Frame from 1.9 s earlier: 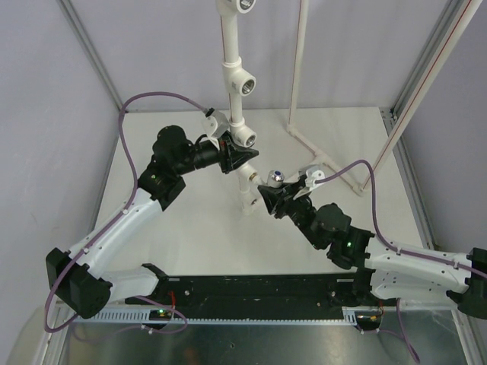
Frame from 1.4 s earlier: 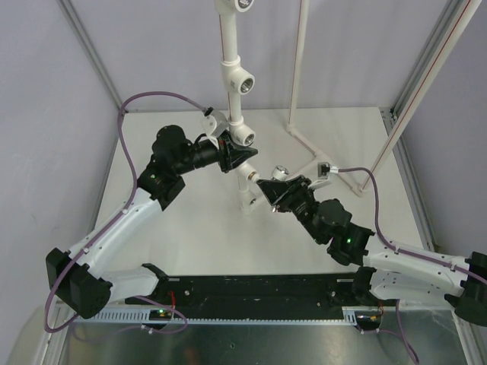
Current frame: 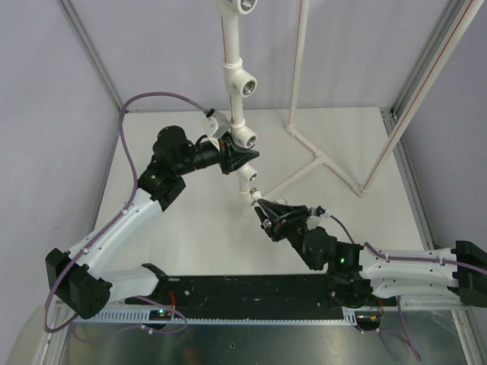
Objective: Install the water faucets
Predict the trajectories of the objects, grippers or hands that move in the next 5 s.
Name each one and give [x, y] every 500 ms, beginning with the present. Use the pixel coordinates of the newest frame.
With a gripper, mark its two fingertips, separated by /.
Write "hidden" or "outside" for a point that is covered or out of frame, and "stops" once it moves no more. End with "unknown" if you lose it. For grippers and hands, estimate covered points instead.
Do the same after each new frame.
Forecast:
white faucet with chrome knob: [268, 207] [273, 202] [277, 195] [277, 191] [274, 195] [271, 197] [269, 196] [272, 193] [270, 195] stops
robot's right gripper: [260, 200]/[257, 206] [268, 199]/[270, 201] [279, 193]/[284, 186] [277, 185]/[280, 179] [277, 189]/[279, 184] [273, 192]/[275, 187] [272, 189]/[274, 184] [277, 188]/[279, 183] [274, 190]/[276, 185] [273, 188]/[274, 183] [269, 187]/[271, 182]

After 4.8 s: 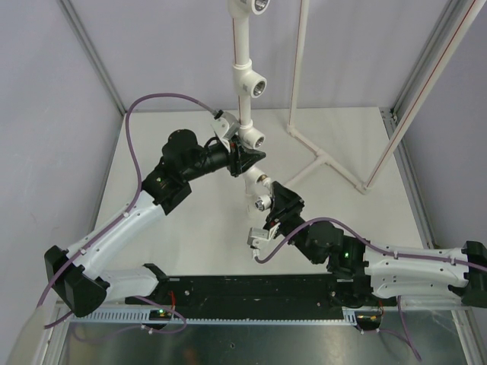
white faucet with chrome knob: [269, 194] [268, 192] [278, 190] [274, 199] [269, 198] [267, 196] [266, 195] [264, 194] [263, 191] [263, 187] [268, 187]
robot's right gripper: [272, 187]/[273, 182] [270, 185]/[271, 180] [281, 182]/[282, 177] [276, 193]/[277, 188] [271, 193]/[272, 189] [268, 191]/[269, 186] [267, 189]/[268, 184] [265, 186]/[264, 182] [263, 186]/[263, 180] [259, 185]/[265, 179] [259, 186]/[266, 183]

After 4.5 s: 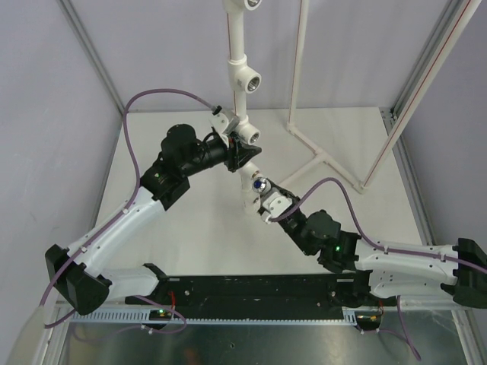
white faucet with chrome knob: [263, 187] [268, 187] [273, 188] [275, 189] [275, 191] [272, 194] [274, 193] [270, 185] [265, 186] stops
robot's right gripper: [259, 185]/[265, 179] [260, 186]/[266, 183] [263, 184]/[267, 185] [263, 185]/[265, 189] [264, 182]/[263, 187] [260, 186]/[257, 192] [265, 187]/[263, 192] [259, 183]/[264, 183] [251, 185]/[257, 181] [262, 187]/[264, 182] [259, 186]/[263, 180]

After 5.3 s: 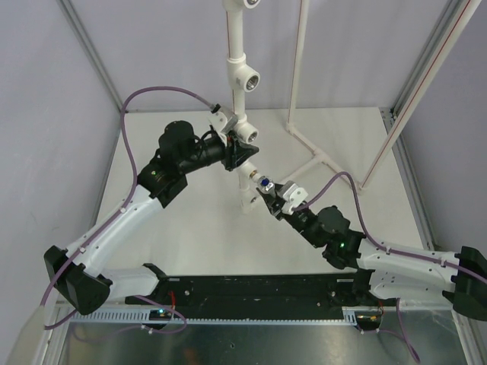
robot's right gripper: [257, 188]/[262, 182] [257, 187]/[261, 185] [256, 188]/[257, 191] [256, 188]/[254, 193] [260, 183]/[262, 185] [253, 185]/[260, 181] [262, 186]/[264, 181] [257, 187]/[262, 181] [253, 185]/[258, 182] [254, 182]/[255, 186] [255, 181]/[253, 187]

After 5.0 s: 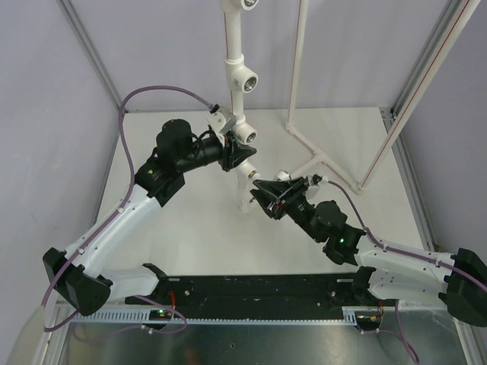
white faucet with chrome knob: [271, 188] [276, 191] [279, 194] [279, 193] [279, 192] [278, 192] [278, 191] [277, 190] [272, 189] stops
robot's left gripper: [253, 145]/[257, 151] [259, 154]/[262, 161] [260, 155]/[263, 162] [260, 155]/[263, 162] [258, 153]/[261, 160] [258, 153]/[261, 160] [258, 153]/[261, 159] [258, 152]/[261, 158] [257, 151]/[260, 158] stops
robot's right gripper: [255, 181]/[252, 189] [263, 193]/[263, 205] [283, 199]/[287, 205] [279, 193]/[283, 196] [277, 186]/[279, 189] [275, 187]/[273, 192] [275, 186]/[274, 191] [268, 183]/[269, 186] [263, 186]/[269, 184] [258, 189]/[264, 183] [258, 187]/[264, 181]

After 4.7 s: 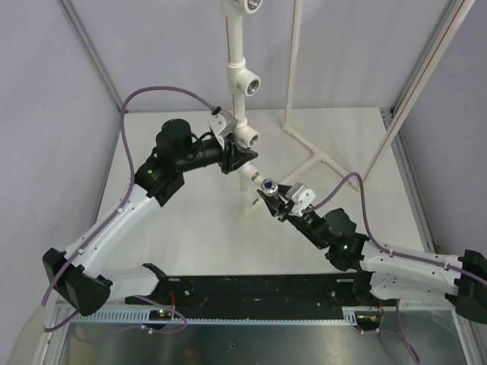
white faucet with chrome knob: [269, 190] [270, 187] [272, 189] [274, 190] [276, 192] [274, 190] [274, 191] [277, 191] [279, 192] stops
robot's left gripper: [255, 149]/[259, 155] [255, 149]/[259, 155] [256, 151]/[260, 158] [258, 153]/[261, 160] [258, 154]/[262, 164] [256, 152]/[264, 169] [256, 153]/[259, 158] stops
robot's right gripper: [258, 188]/[264, 182] [259, 186]/[265, 181] [264, 185]/[267, 186] [265, 185]/[265, 191] [263, 190]/[265, 191] [262, 187]/[268, 185] [264, 188]/[270, 184] [266, 187]/[271, 186] [267, 185]/[267, 189] [272, 180]/[269, 191] [289, 179]/[282, 197]

